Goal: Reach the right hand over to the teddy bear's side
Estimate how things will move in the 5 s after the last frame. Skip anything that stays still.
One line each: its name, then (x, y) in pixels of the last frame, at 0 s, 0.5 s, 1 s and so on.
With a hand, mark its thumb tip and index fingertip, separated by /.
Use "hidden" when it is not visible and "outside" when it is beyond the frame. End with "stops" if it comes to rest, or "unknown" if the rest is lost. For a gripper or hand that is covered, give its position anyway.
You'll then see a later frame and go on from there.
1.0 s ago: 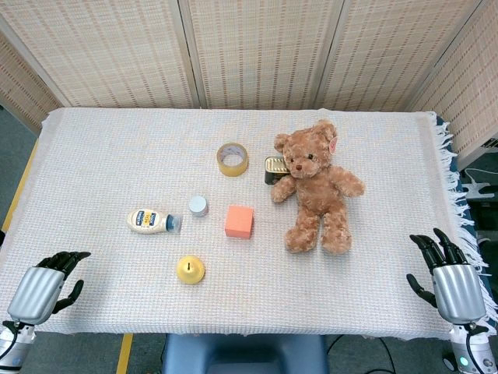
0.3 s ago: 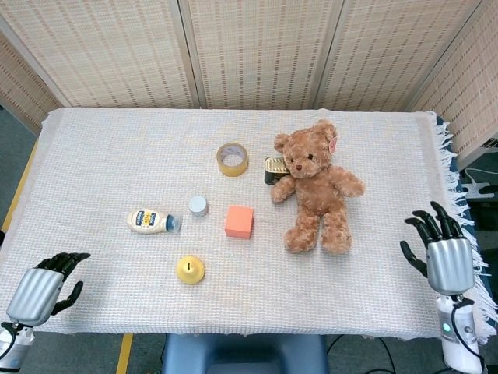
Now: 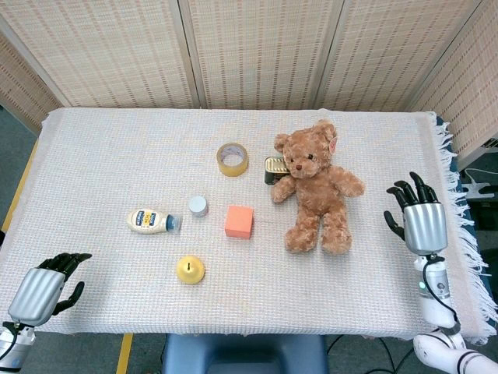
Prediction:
right robot hand: (386, 212)/(387, 191) (366, 203)/(365, 182) (360, 196)/(358, 178) (357, 195)/(355, 177) (355, 195)/(353, 177) (358, 192)/(357, 175) (361, 194)/(360, 176) (359, 195)/(358, 177) (361, 191)/(360, 174) (361, 192)/(360, 176) (358, 196)/(357, 172)

